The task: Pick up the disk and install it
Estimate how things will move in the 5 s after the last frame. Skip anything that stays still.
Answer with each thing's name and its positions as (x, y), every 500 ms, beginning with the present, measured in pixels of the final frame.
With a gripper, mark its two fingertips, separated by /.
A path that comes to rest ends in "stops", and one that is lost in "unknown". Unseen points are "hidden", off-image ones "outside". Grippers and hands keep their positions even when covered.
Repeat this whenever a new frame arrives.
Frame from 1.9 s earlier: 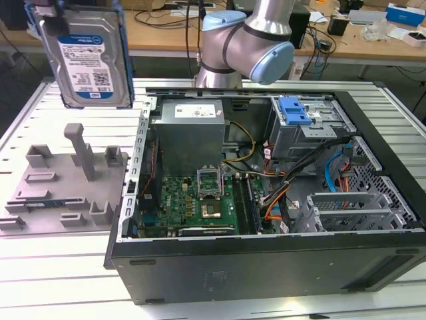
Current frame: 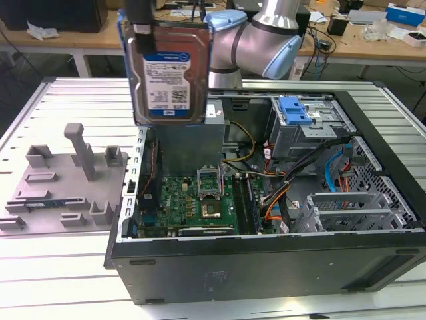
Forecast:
hard disk in blue caddy: (168, 72) (191, 77) (216, 83) (248, 89) (265, 93) (270, 94) (275, 95) (281, 96) (285, 97) stops
gripper: (148, 42)/(147, 51) (175, 47)/(175, 57) (199, 52)/(201, 62) (231, 59)/(234, 69) (254, 63)/(259, 75) (264, 65)/(270, 77) stops

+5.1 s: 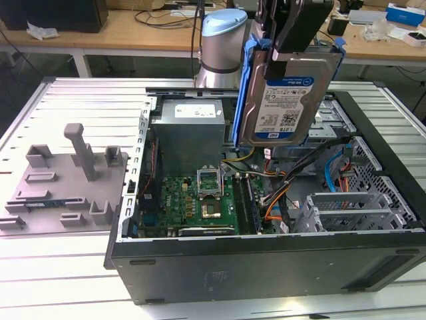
hard disk in blue caddy: (286, 95) (286, 98) (288, 103) (292, 110) (301, 114) (311, 118) (321, 122) (331, 126) (343, 129) (355, 132) (368, 134)
gripper: (266, 65)/(271, 77) (266, 67)/(272, 79) (268, 72)/(273, 85) (272, 79)/(277, 92) (278, 85)/(284, 99) (285, 91)/(291, 105) (295, 94)/(302, 109) (311, 97)/(319, 112) (326, 100)/(335, 115) (340, 102)/(349, 117) (359, 104)/(370, 120)

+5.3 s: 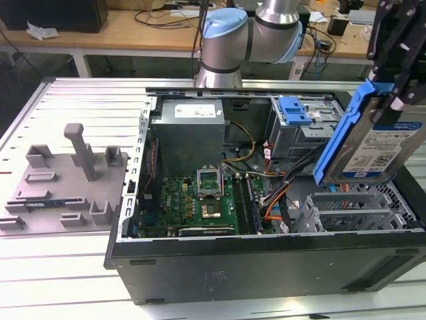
hard disk in blue caddy: (376, 135) (378, 135) (380, 135) (382, 137) (382, 140) (381, 143) (382, 147) (382, 149) (381, 151) (380, 153) (378, 155)
gripper: (369, 105)/(380, 120) (373, 106)/(385, 121) (373, 106)/(385, 121) (374, 107)/(386, 123) (374, 110)/(386, 126) (374, 113)/(386, 129) (374, 116)/(386, 132) (374, 120)/(386, 136) (372, 122)/(384, 139) (371, 125)/(383, 141) (369, 127)/(381, 143)

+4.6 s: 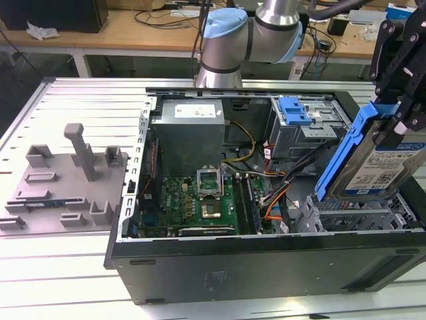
hard disk in blue caddy: (379, 153) (378, 155) (377, 157) (376, 159) (375, 161) (375, 163) (374, 165) (377, 161) (385, 153) (383, 153) (381, 153)
gripper: (371, 125)/(382, 142) (369, 127)/(381, 143) (368, 128)/(380, 145) (368, 130)/(380, 147) (366, 134)/(377, 151) (363, 138)/(374, 155) (362, 140)/(373, 156) (365, 135)/(376, 152) (374, 126)/(386, 143) stops

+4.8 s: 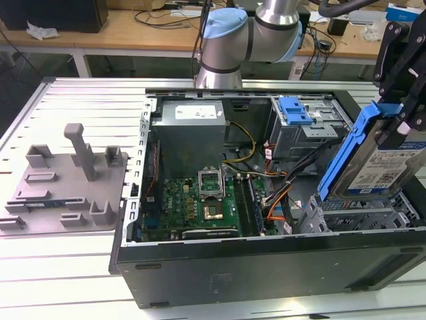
hard disk in blue caddy: (381, 153) (381, 154) (381, 155) (381, 157) (379, 160) (378, 164) (375, 168) (372, 173) (369, 179) (366, 184) (354, 203)
gripper: (373, 126)/(384, 142) (373, 126)/(384, 142) (372, 128)/(384, 144) (372, 130)/(383, 146) (370, 133)/(381, 149) (368, 136)/(379, 152) (365, 141)/(375, 157) (361, 146)/(371, 163) (358, 151)/(368, 167) (354, 160)/(363, 176) (351, 158)/(364, 182)

